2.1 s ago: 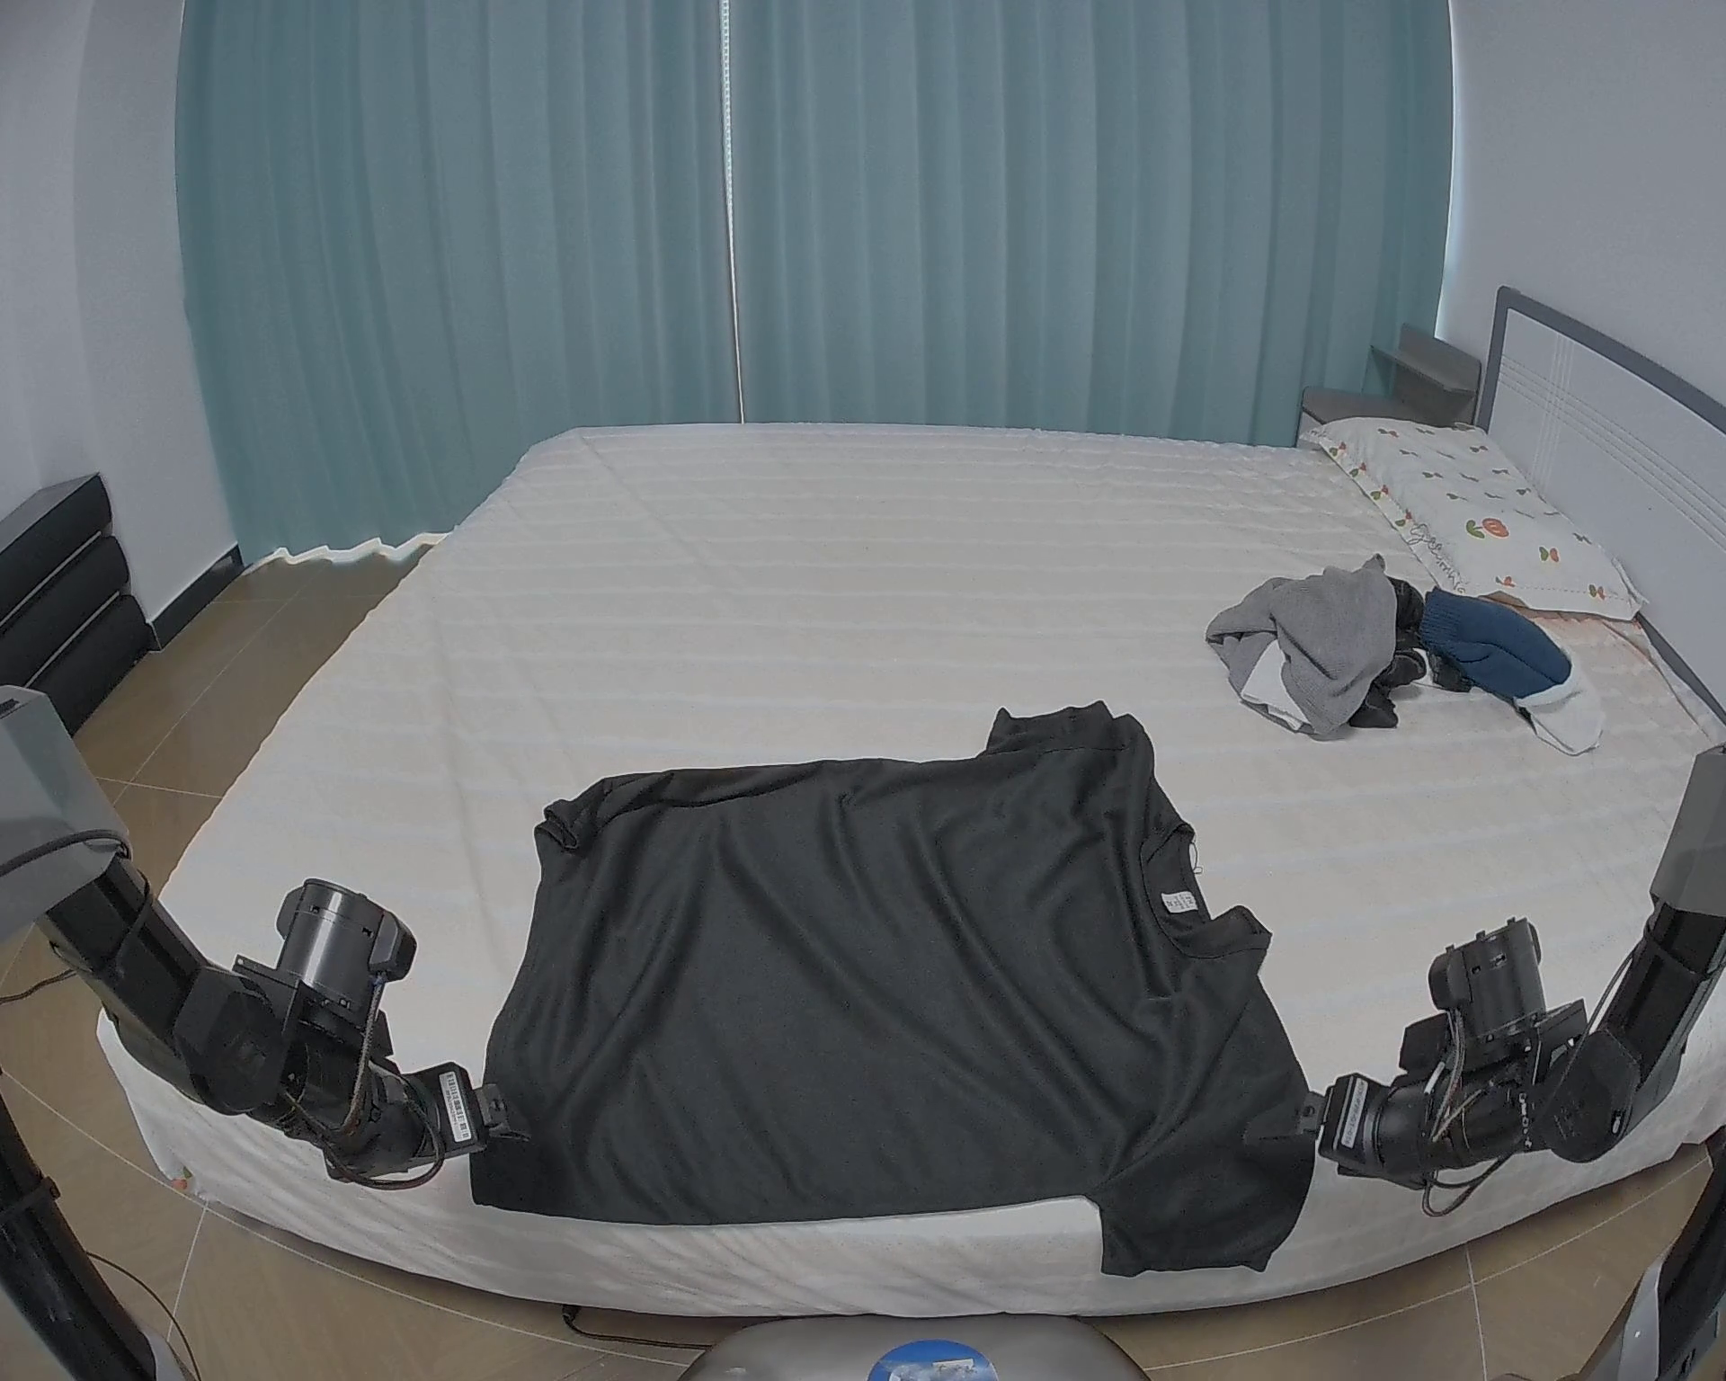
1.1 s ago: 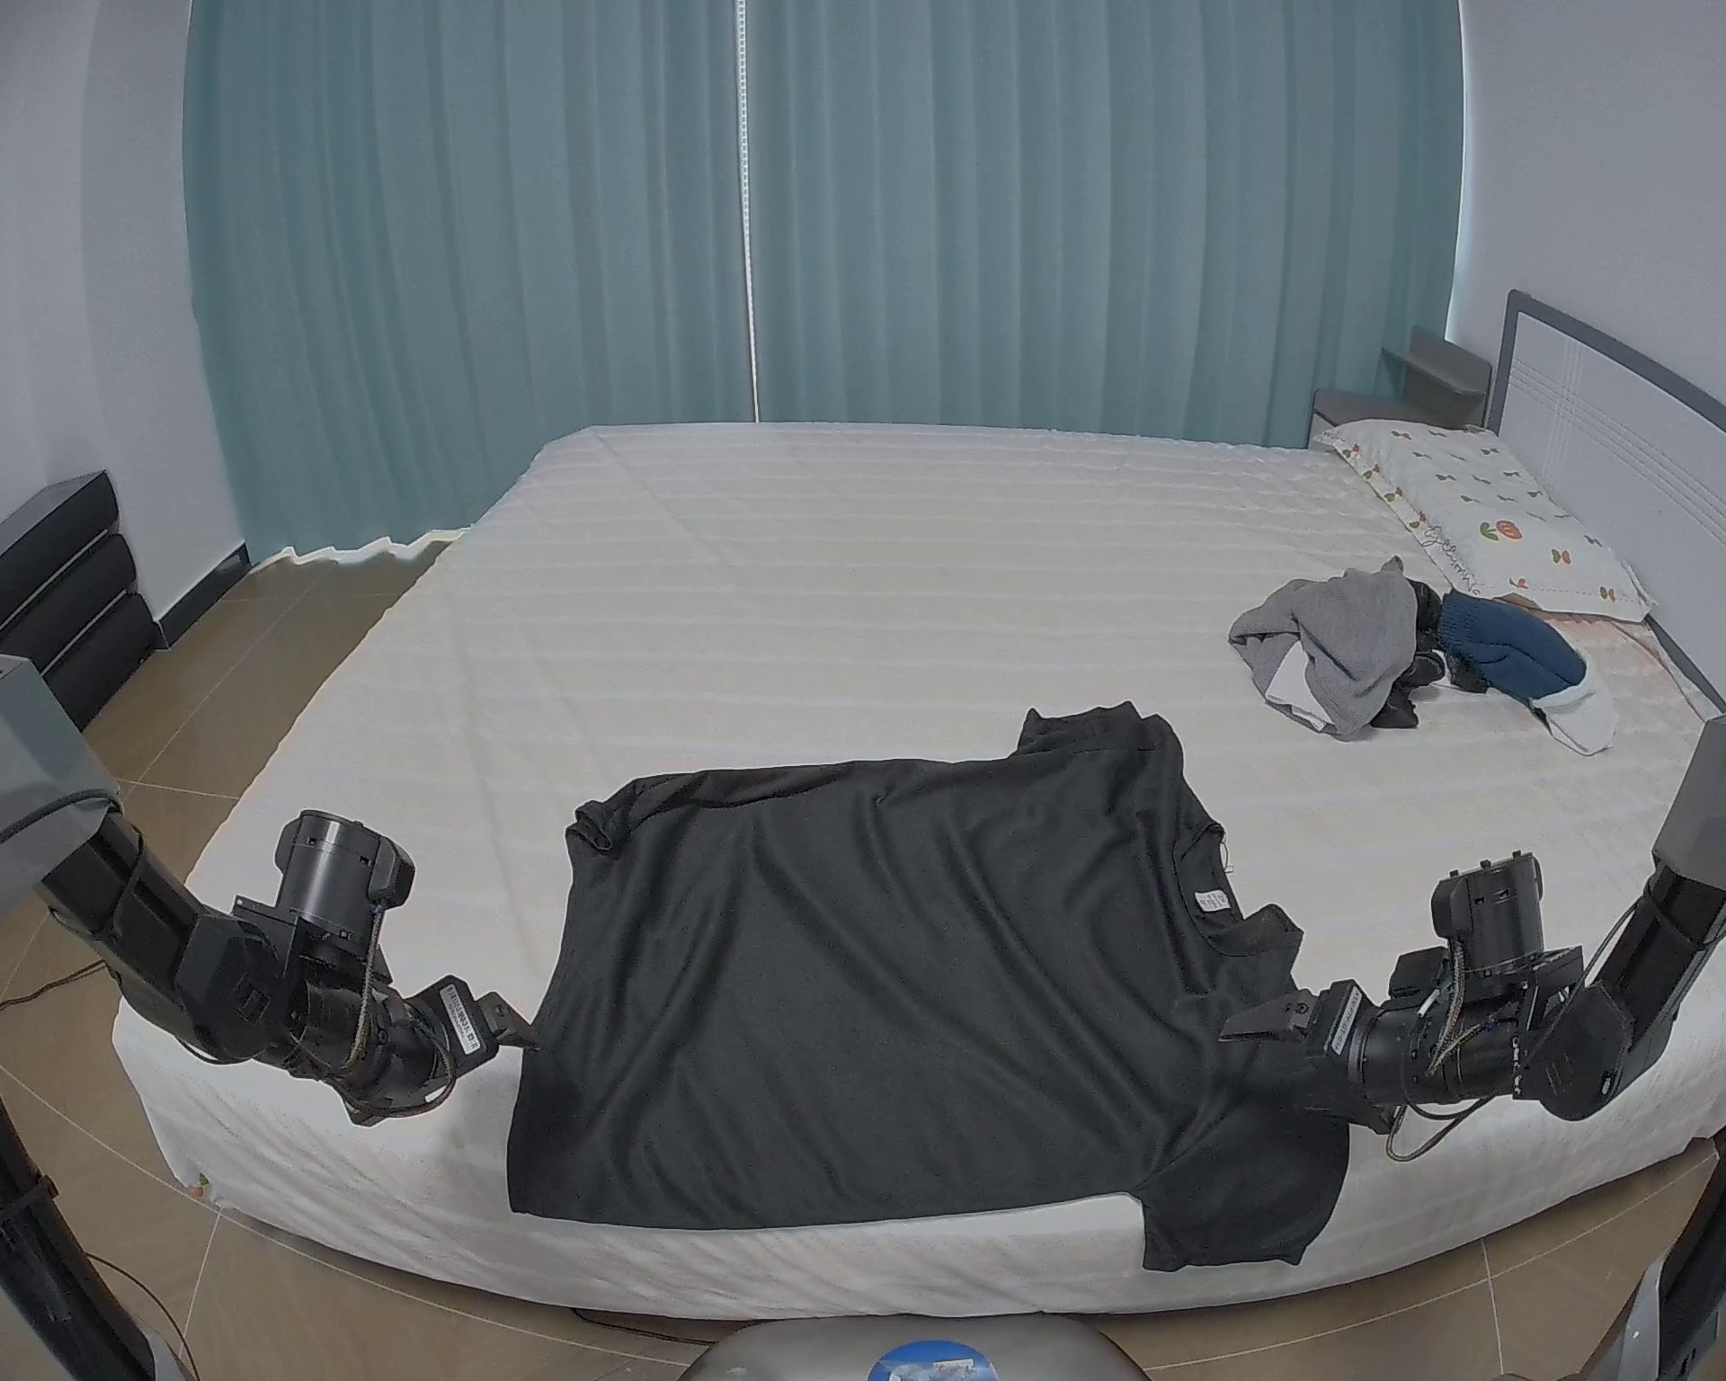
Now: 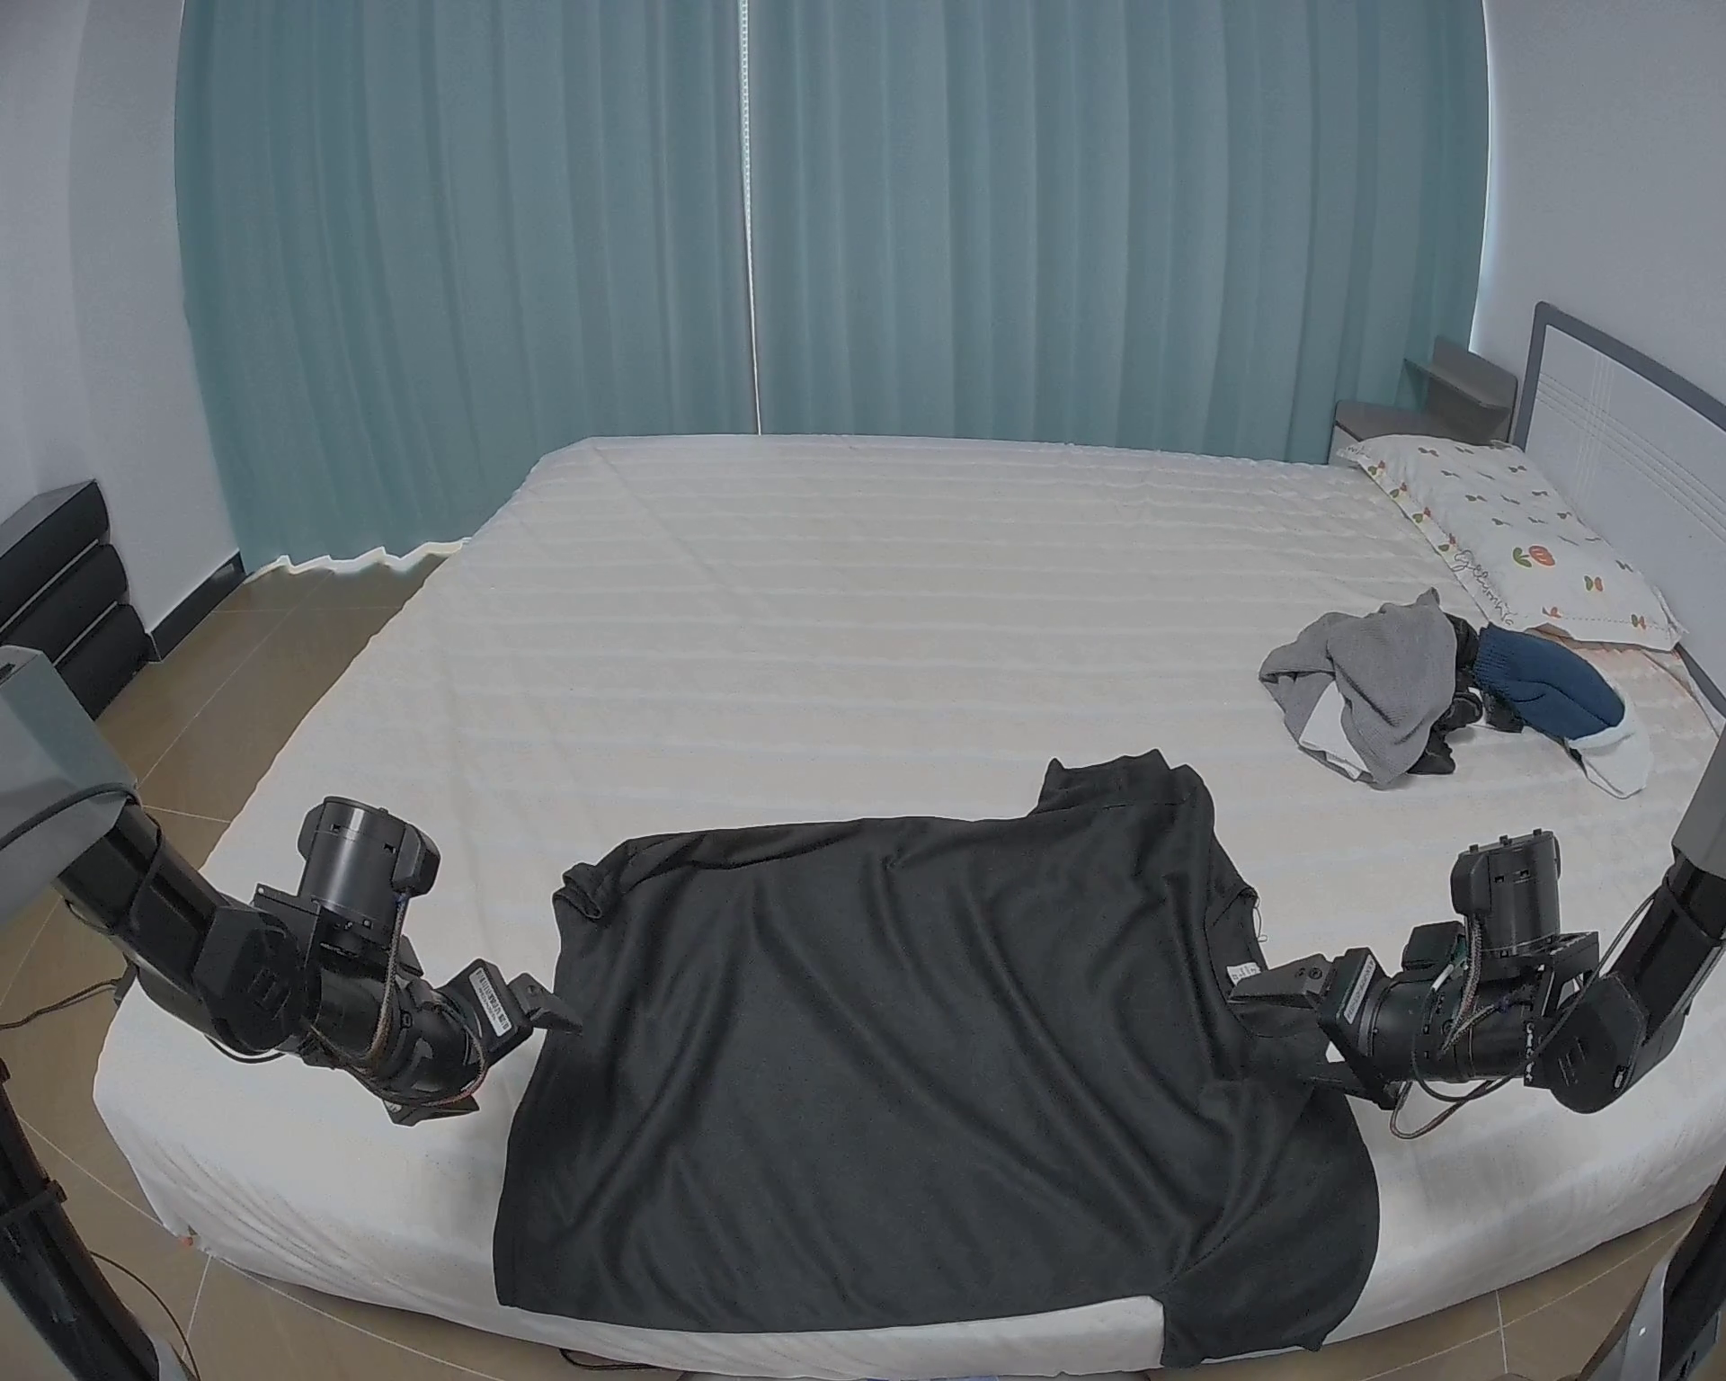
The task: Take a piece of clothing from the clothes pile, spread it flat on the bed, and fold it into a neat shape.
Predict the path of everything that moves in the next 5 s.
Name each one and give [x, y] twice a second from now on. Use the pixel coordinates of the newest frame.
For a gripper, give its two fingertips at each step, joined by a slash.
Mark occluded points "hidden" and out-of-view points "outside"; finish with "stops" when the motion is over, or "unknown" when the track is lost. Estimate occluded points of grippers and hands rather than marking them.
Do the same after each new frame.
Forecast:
black t-shirt: [949, 1082] [929, 1082] [917, 1082] [917, 1082] [910, 1069] stops
robot's left gripper: [478, 1104]/[578, 1030] [486, 1013]/[578, 929] [534, 931]/[616, 852] [564, 885]/[593, 857] [550, 783]/[553, 778] [544, 793]/[547, 787] [522, 844]/[566, 755] [521, 854]/[566, 766] [520, 851]/[564, 762] [514, 844]/[557, 755] [537, 803]/[539, 798]
robot's right gripper: [1243, 979]/[1306, 1057] [1243, 981]/[1306, 1059] [1246, 982]/[1309, 1059] [1256, 972]/[1317, 1051] [1250, 978]/[1312, 1056] [1253, 953]/[1310, 1035] [1241, 883]/[1295, 967] [1192, 798]/[1250, 871] [1170, 804]/[1230, 869] [1162, 760]/[1220, 825] [1163, 788]/[1176, 801]

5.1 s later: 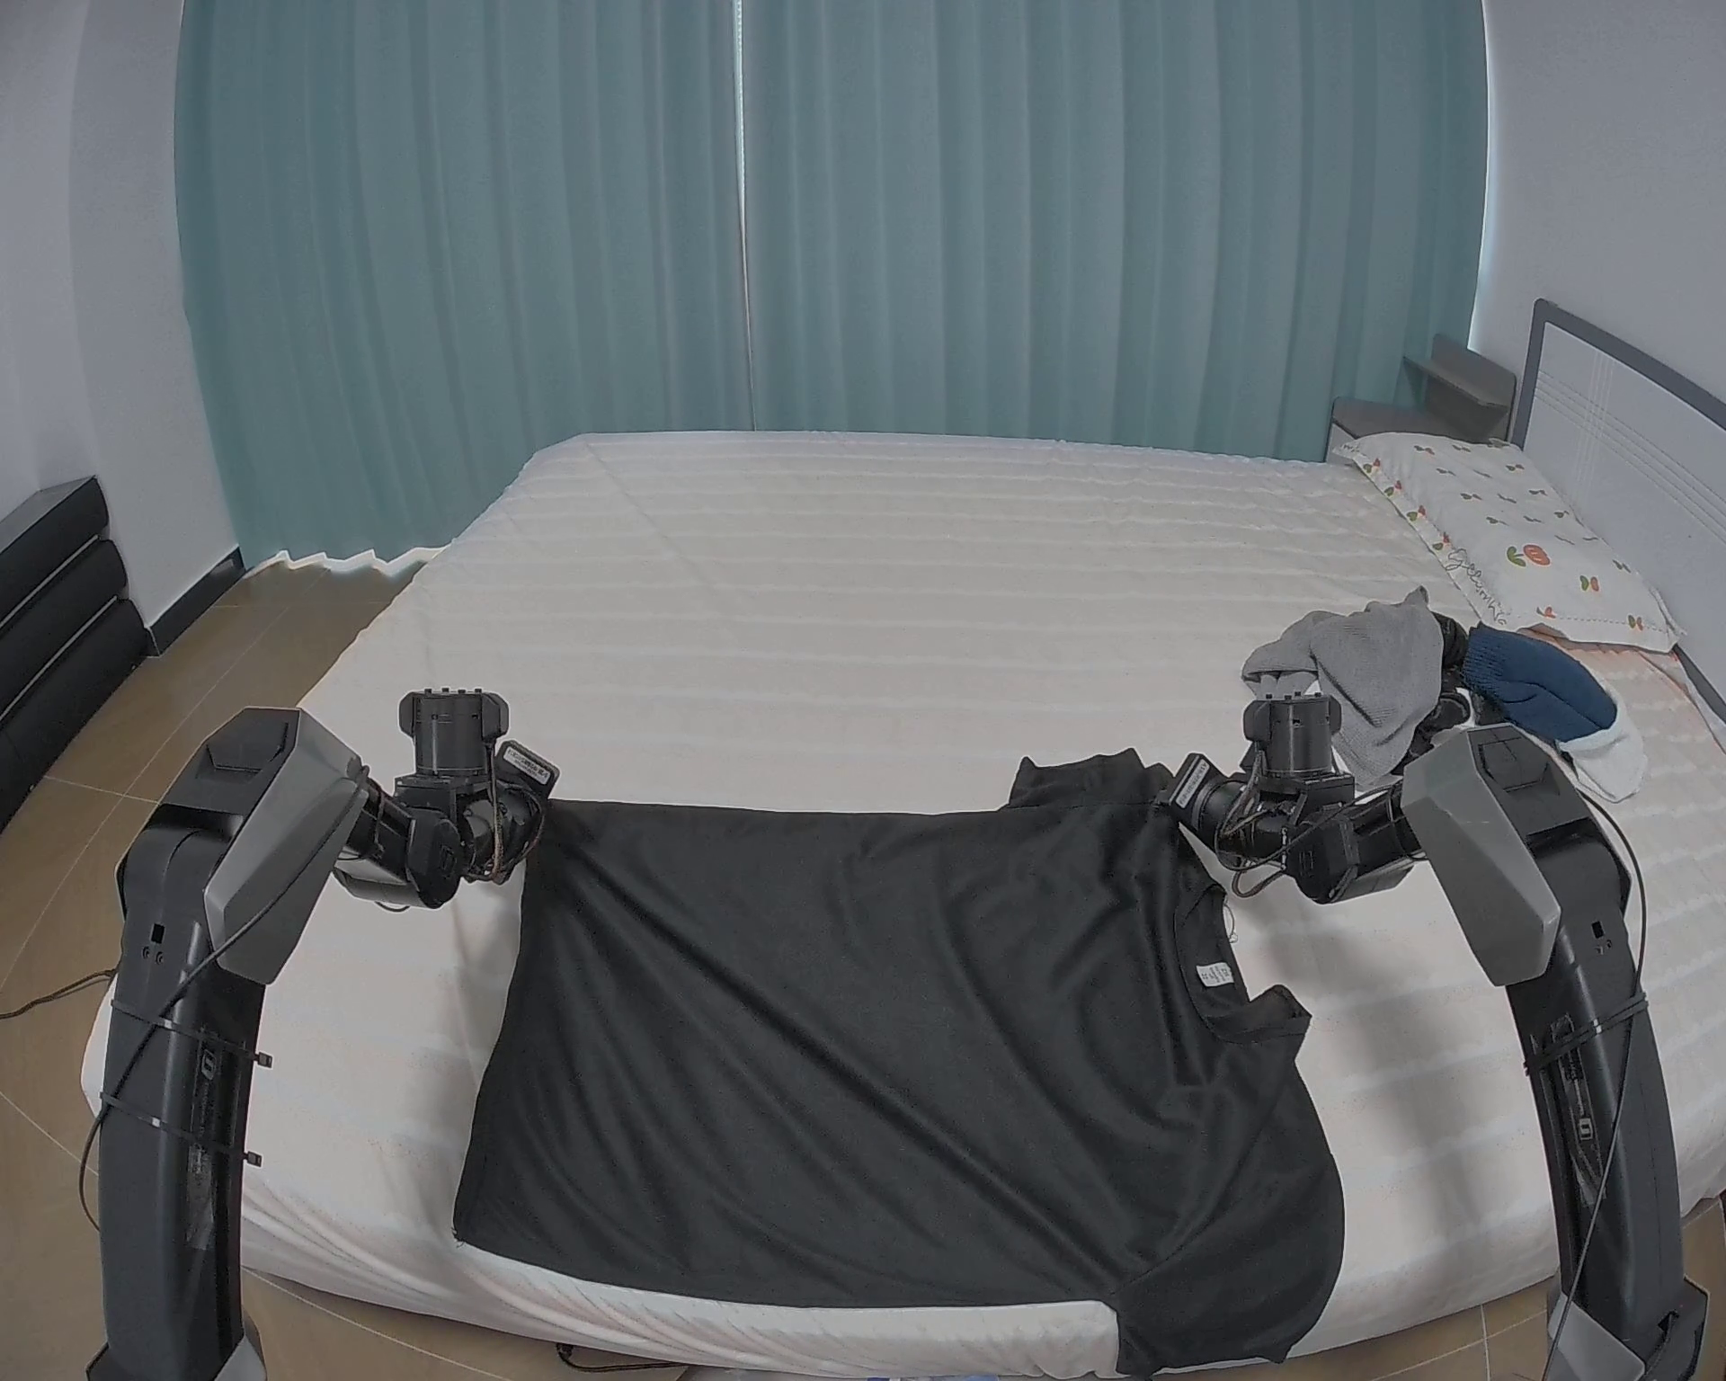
black t-shirt: [909, 1063] [909, 1061] [909, 1060] [909, 1060] [909, 1060] [909, 1060] [902, 1049] [903, 1051] [903, 1052] [903, 1052] [952, 996]
robot's left gripper: [535, 801]/[537, 796] [523, 791]/[525, 786] [536, 800]/[538, 795] [535, 801]/[538, 796] [513, 843]/[557, 757] [538, 806]/[544, 797] [511, 762]/[513, 757] [501, 791]/[526, 730] [479, 848]/[520, 755] [447, 938]/[492, 833] [456, 1072]/[508, 963]
robot's right gripper: [1168, 785]/[1171, 788] [1181, 743]/[1189, 751] [1153, 740]/[1216, 799] [1164, 729]/[1227, 790] [1165, 728]/[1228, 790] [1165, 730]/[1228, 792] [1171, 722]/[1233, 784] [1178, 732]/[1240, 795] [1235, 802]/[1297, 869] [1300, 924]/[1366, 991] [1309, 1002]/[1376, 1064]

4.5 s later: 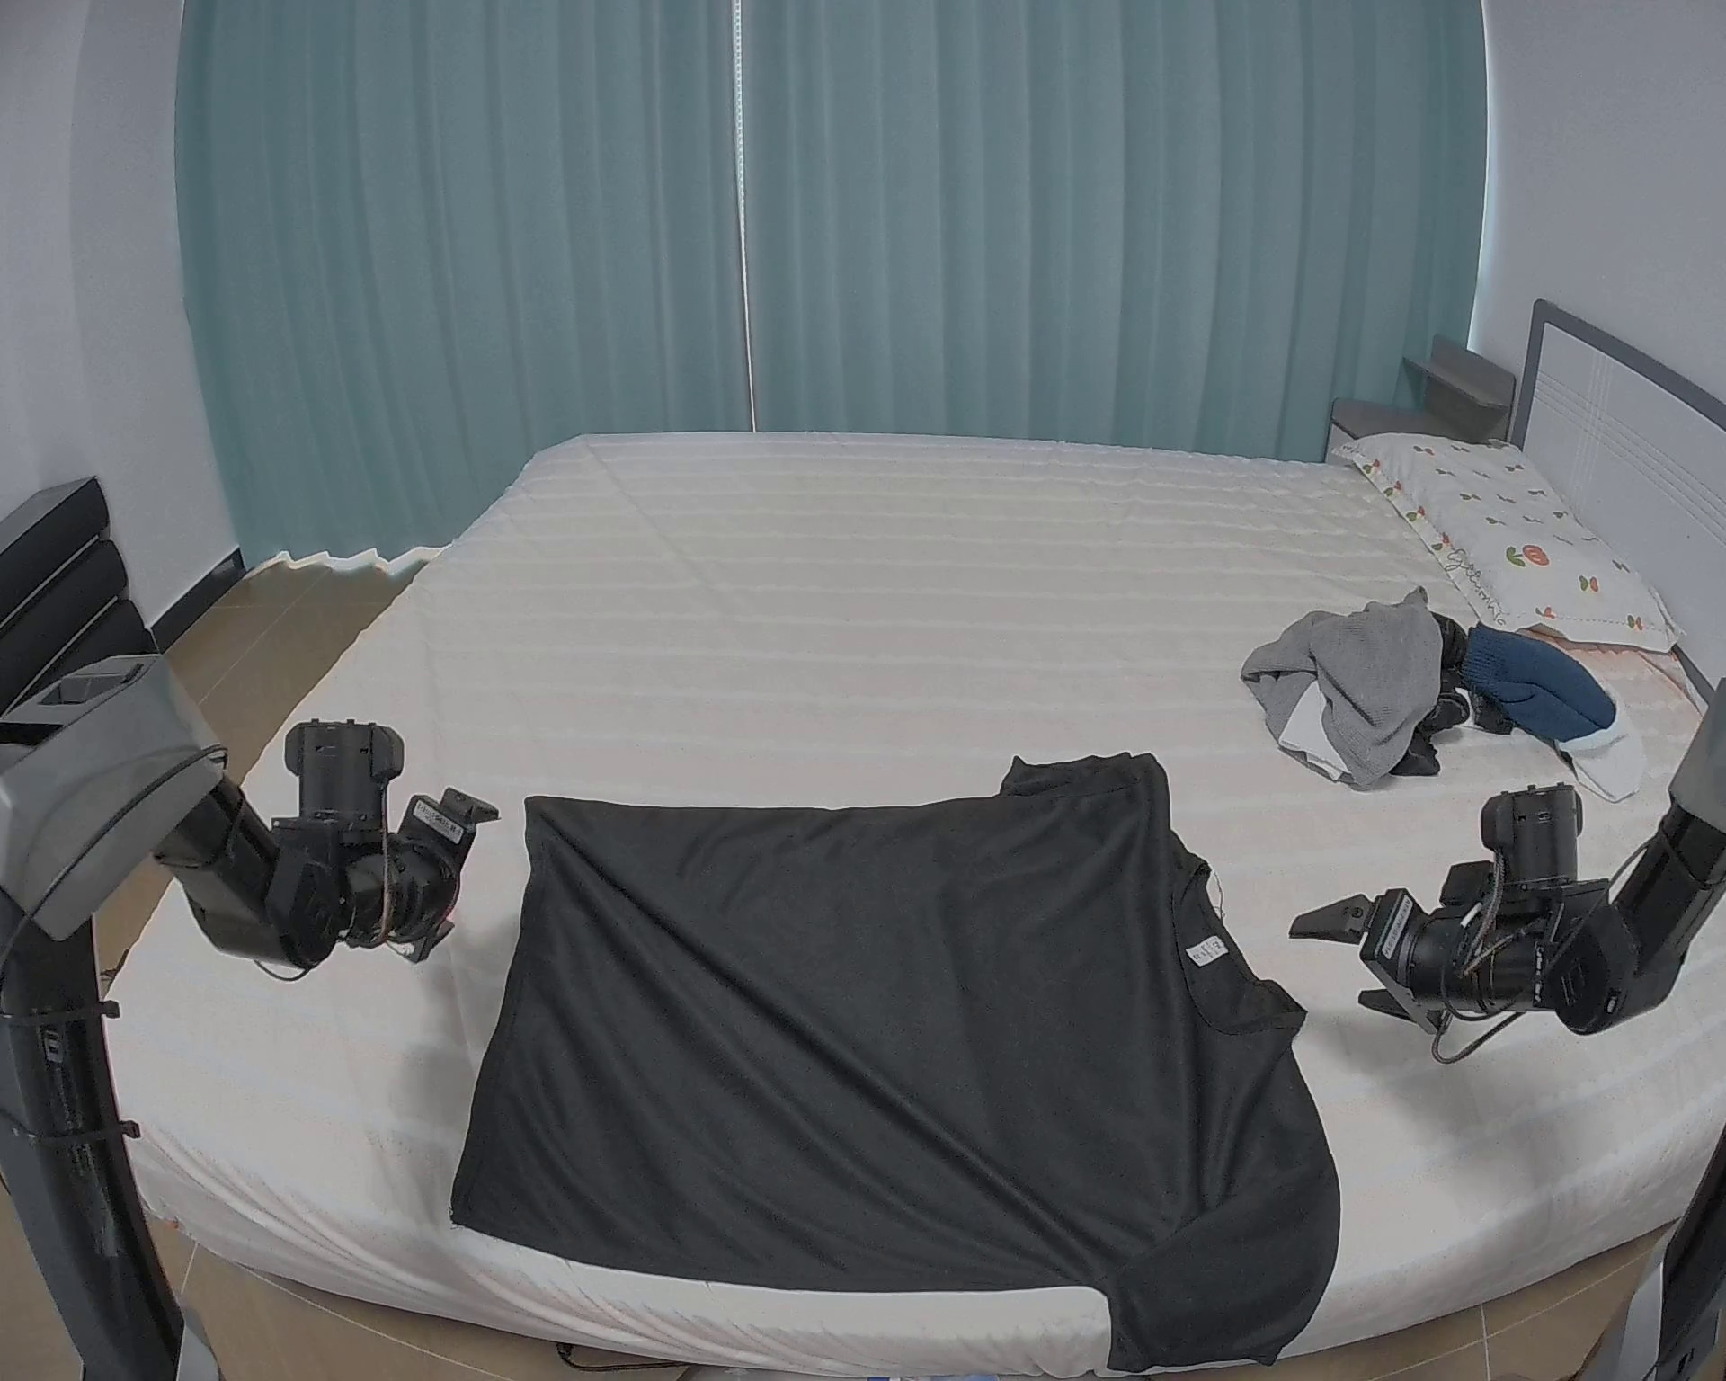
black t-shirt: [903, 1052] [952, 996] [974, 969] [949, 967] [909, 966] [879, 961] [878, 952] [877, 943] [866, 943] stops
robot's left gripper: [447, 938]/[492, 833] [456, 1072]/[508, 963] [472, 1109]/[531, 1006] [504, 1126]/[567, 1022] [499, 1122]/[562, 1018] [483, 1133]/[551, 1035] [466, 1105]/[538, 1016] [489, 1071]/[493, 1067] [441, 1095]/[446, 1091] [429, 1131]/[435, 1127] [430, 1126]/[435, 1122]
robot's right gripper: [1300, 924]/[1366, 991] [1309, 1002]/[1376, 1064] [1300, 1019]/[1369, 1079] [1299, 1017]/[1368, 1077] [1299, 1018]/[1368, 1077] [1296, 1025]/[1366, 1083] [1294, 1025]/[1363, 1084] [1286, 1034]/[1355, 1093] [1272, 1058]/[1342, 1114] [1209, 1059]/[1288, 1101] [1197, 1046]/[1246, 1070]

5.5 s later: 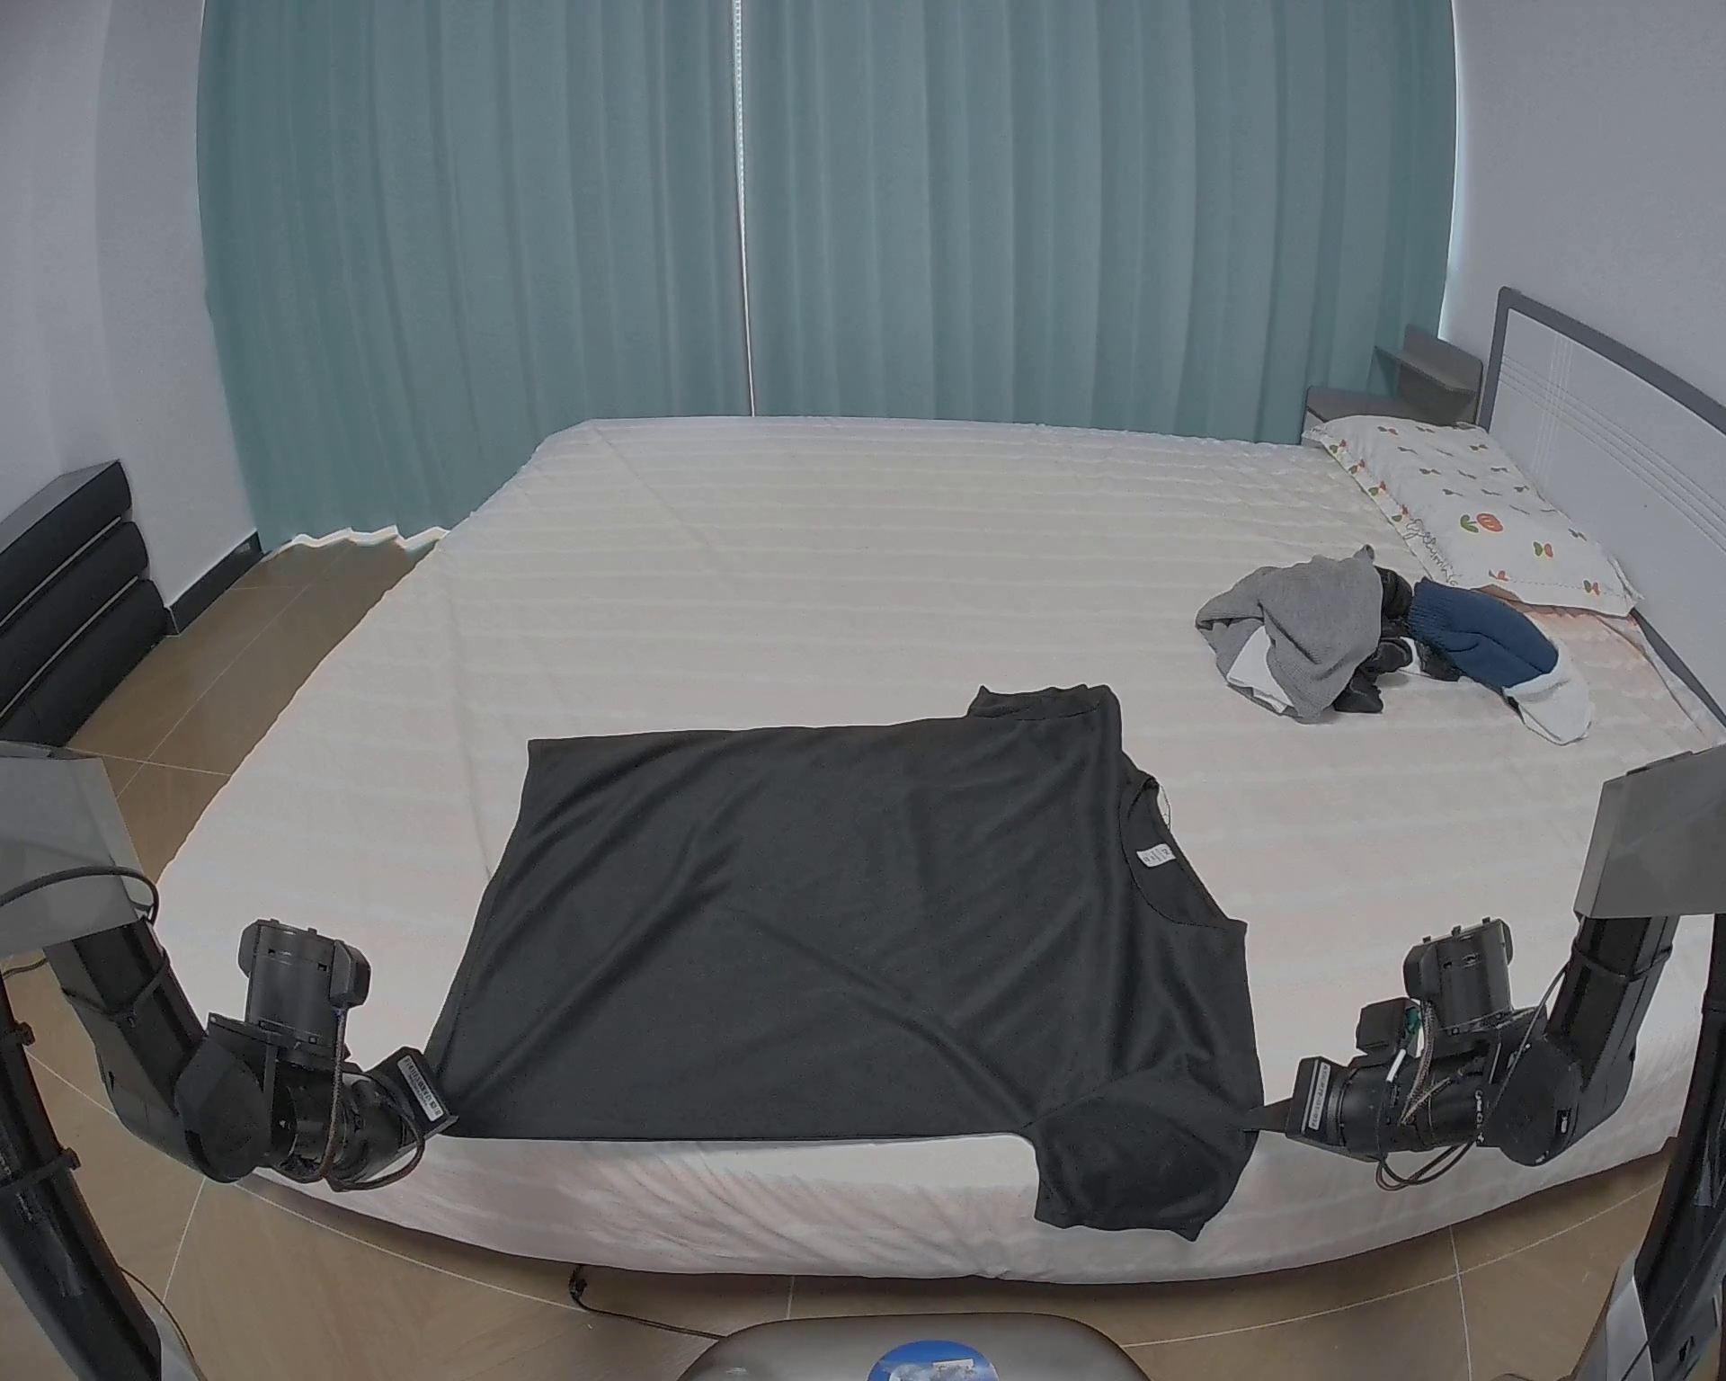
black t-shirt: [858, 949] [860, 958] [858, 976] [861, 981] [863, 985] [875, 985] [905, 987] [921, 997] [924, 1043] [927, 1089] [928, 1095]
robot's left gripper: [428, 1125]/[433, 1122] [406, 1124]/[411, 1121] [399, 1147]/[405, 1145] [402, 1159]/[426, 1147] [373, 1142]/[467, 1086] [380, 1111]/[462, 1038] [378, 1103]/[459, 1030] [382, 1079]/[458, 997] [387, 1073]/[463, 991] [406, 992]/[479, 907] [483, 893]/[553, 810]
robot's right gripper: [1252, 1111]/[1257, 1112] [1259, 1163]/[1264, 1164] [1248, 1207]/[1252, 1207] [1217, 1208]/[1255, 1208] [1221, 1077]/[1302, 1111] [1236, 1036]/[1313, 1077] [1238, 1004]/[1312, 1054] stops

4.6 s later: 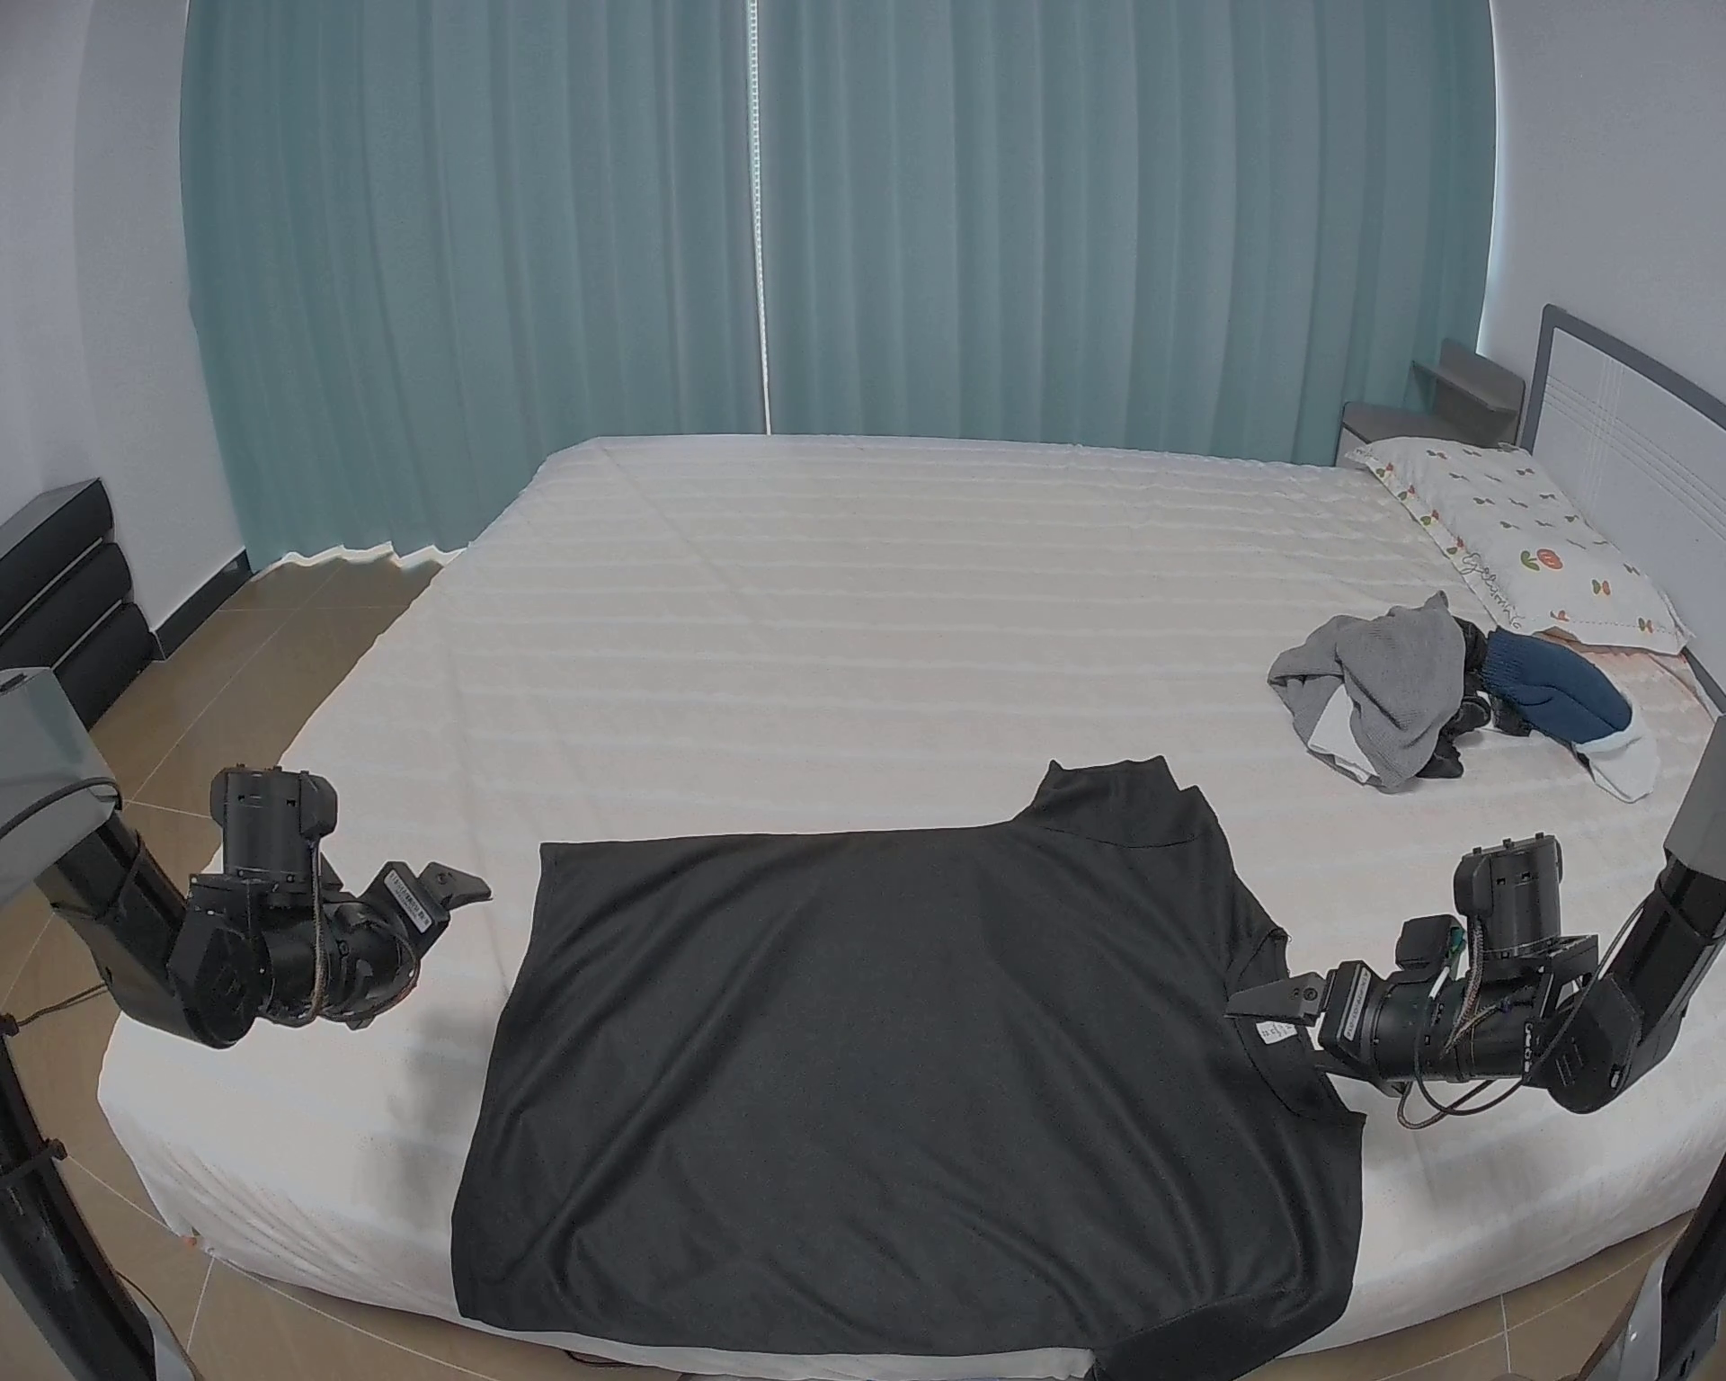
robot's left gripper: [425, 974]/[497, 888] [493, 870]/[563, 788] [523, 850]/[594, 777] [528, 875]/[599, 806] [553, 831]/[557, 827] [530, 790]/[534, 786] [512, 784]/[515, 780] [510, 784]/[513, 779] [514, 795]/[517, 791] [514, 814]/[517, 810] [516, 820]/[519, 815]
robot's right gripper: [1236, 994]/[1308, 1045] [1233, 1001]/[1306, 1052] [1234, 995]/[1306, 1047] [1230, 997]/[1303, 1049] [1228, 994]/[1301, 1046] [1228, 976]/[1297, 1034] [1243, 900]/[1305, 967] [1263, 882]/[1320, 954] [1244, 836]/[1302, 908] [1159, 808]/[1228, 858] [1136, 791]/[1206, 834]

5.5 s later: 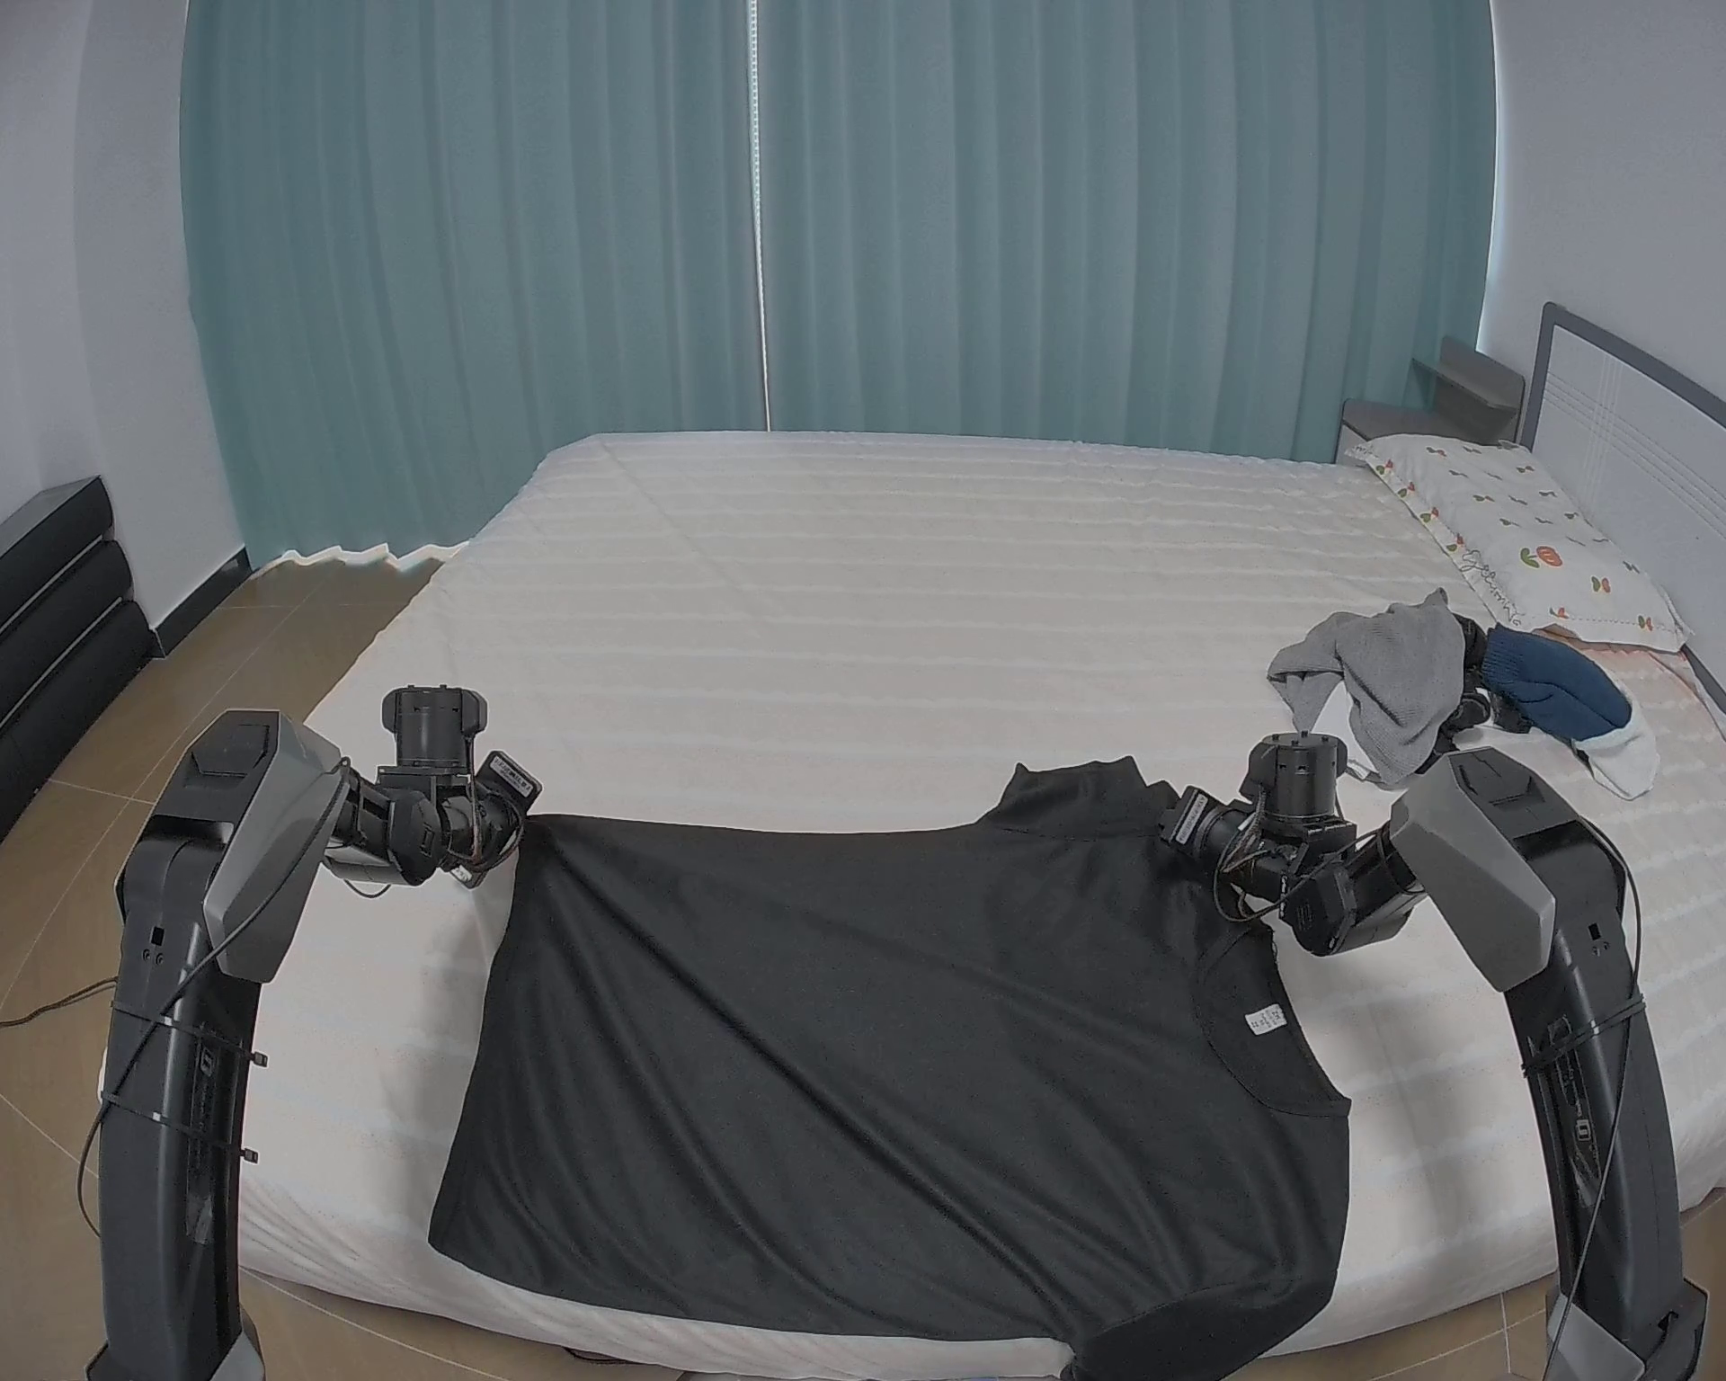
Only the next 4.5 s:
black t-shirt: [901, 1084] [909, 1064] [914, 1056] [914, 1071] [914, 1071] [914, 1071] [914, 1032] [914, 997] [914, 983] [914, 974]
robot's left gripper: [519, 817]/[522, 812] [520, 793]/[523, 789] [525, 793]/[528, 789] [507, 837]/[561, 758] [485, 824]/[537, 739] [459, 870]/[515, 773] [429, 1065]/[485, 959] [440, 1122]/[487, 1023] [433, 1145]/[493, 1059] [440, 1123]/[518, 1073]
robot's right gripper: [1181, 802]/[1185, 804] [1222, 747]/[1225, 750] [1218, 744]/[1223, 747] [1176, 753]/[1244, 797] [1231, 721]/[1299, 773] [1269, 816]/[1339, 878] [1304, 953]/[1367, 1022] [1312, 999]/[1371, 1067] [1308, 1012]/[1369, 1078] [1292, 1028]/[1356, 1091]

